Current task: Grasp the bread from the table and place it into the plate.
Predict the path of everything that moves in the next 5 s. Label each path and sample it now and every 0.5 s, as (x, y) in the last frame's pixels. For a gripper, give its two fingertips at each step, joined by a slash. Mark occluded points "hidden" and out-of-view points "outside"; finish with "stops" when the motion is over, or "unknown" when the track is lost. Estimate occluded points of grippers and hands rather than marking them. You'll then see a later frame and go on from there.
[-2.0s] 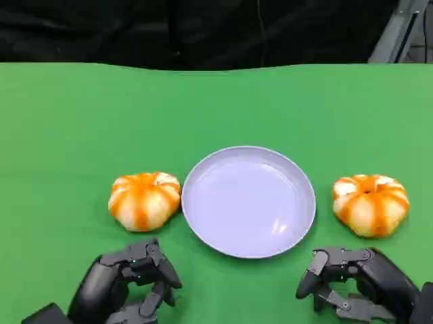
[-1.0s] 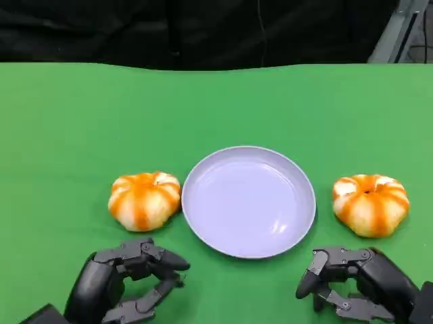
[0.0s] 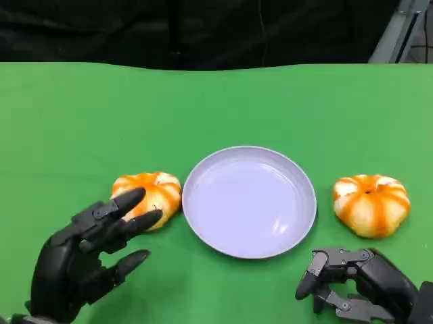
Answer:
orange striped bread roll: (144, 201) (144, 201) (144, 201) (144, 201) (144, 201) (144, 201) (144, 200) (143, 199) (143, 198) (144, 198) (142, 192)
left gripper: (148, 253)/(144, 191) (152, 250)/(150, 181) (157, 247)/(157, 182) (158, 239)/(160, 172) (157, 236)/(159, 169) (159, 236)/(162, 171) (161, 234)/(162, 173) (164, 233)/(162, 175) (160, 227)/(163, 173) (154, 227)/(166, 176) (153, 221)/(164, 176)

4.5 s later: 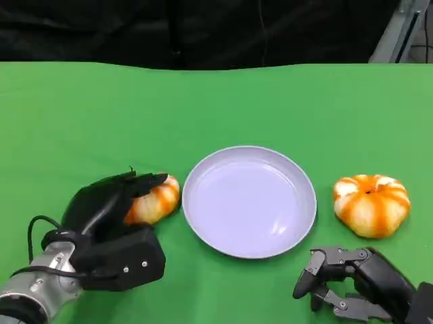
orange striped bread roll: (144, 198) (142, 192) (139, 186) (144, 166) (162, 159) (208, 159) (238, 162) (251, 177) (250, 188) (246, 198) (245, 200)
left gripper: (154, 227)/(166, 176) (153, 221)/(164, 176) (152, 215)/(161, 176) (156, 197)/(164, 157) (173, 192)/(182, 152) (214, 194)/(228, 153) (241, 194)/(257, 155) (254, 207)/(273, 167) (252, 214)/(272, 175) (246, 219)/(271, 182) (251, 204)/(268, 155)

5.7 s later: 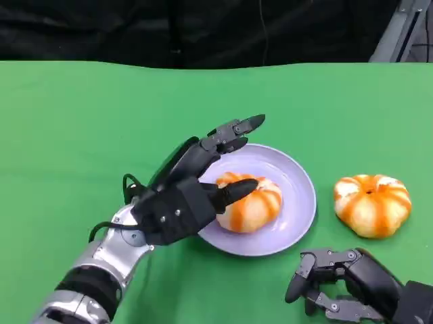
left gripper: (257, 183)/(264, 117) (242, 174)/(245, 101) (204, 163)/(201, 89) (174, 182)/(172, 108) (147, 207)/(148, 136) (130, 239)/(132, 171) (148, 260)/(150, 196) (166, 274)/(169, 215) (167, 273)/(179, 232) (163, 276)/(180, 252) (162, 287)/(178, 272)
right gripper: (309, 314)/(288, 301) (309, 317)/(289, 304) (310, 318)/(290, 306) (311, 318)/(291, 306) (312, 317)/(293, 305) (313, 316)/(293, 303) stops

